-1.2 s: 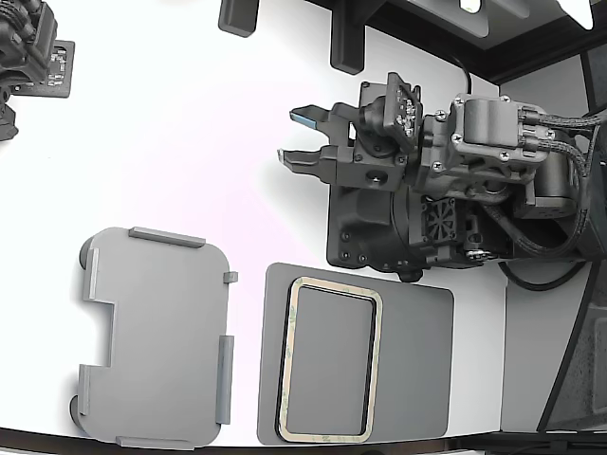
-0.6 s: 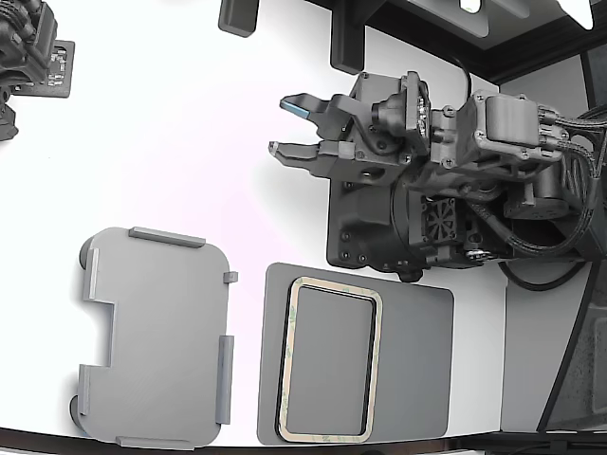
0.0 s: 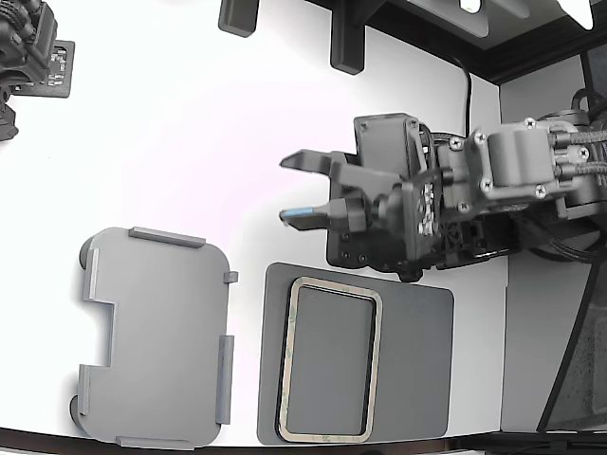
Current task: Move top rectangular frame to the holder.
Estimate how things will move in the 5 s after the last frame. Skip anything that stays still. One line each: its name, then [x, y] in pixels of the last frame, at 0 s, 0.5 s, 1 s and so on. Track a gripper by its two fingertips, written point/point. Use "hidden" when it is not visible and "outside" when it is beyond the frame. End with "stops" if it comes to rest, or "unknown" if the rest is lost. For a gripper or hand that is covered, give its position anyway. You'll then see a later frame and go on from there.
rectangular frame with beige adhesive backing: [331, 361] [331, 361] [331, 361] [331, 361] [331, 361] [331, 361] [331, 361] [334, 369] [342, 388] [338, 412] [271, 429]
black robot gripper: [281, 164]/[281, 216] [293, 315]/[311, 341] [289, 379]/[309, 392] [284, 390]/[304, 399] [279, 401]/[298, 406] [278, 399]/[295, 403] [276, 396]/[290, 399] [281, 399]/[290, 401] [290, 405]/[298, 409] [295, 396]/[300, 404] [275, 336]/[271, 349]

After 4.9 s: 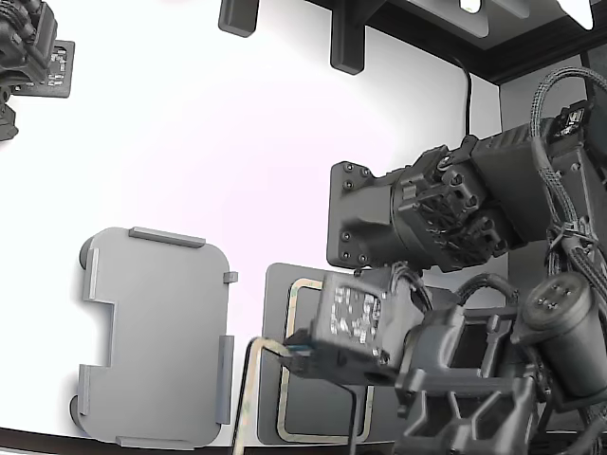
rectangular frame with beige adhesive backing: [294, 447] [181, 356] [168, 348] [166, 344] [164, 341] [161, 339] stops
black robot gripper: [285, 343]/[282, 358] [232, 309]/[228, 313] [225, 311]/[219, 316] [221, 305]/[216, 310] [218, 300]/[213, 304] [215, 297]/[210, 301] [214, 296]/[208, 301] [216, 292]/[205, 301] [222, 241]/[196, 260] [248, 175]/[222, 205] [285, 118]/[272, 157]

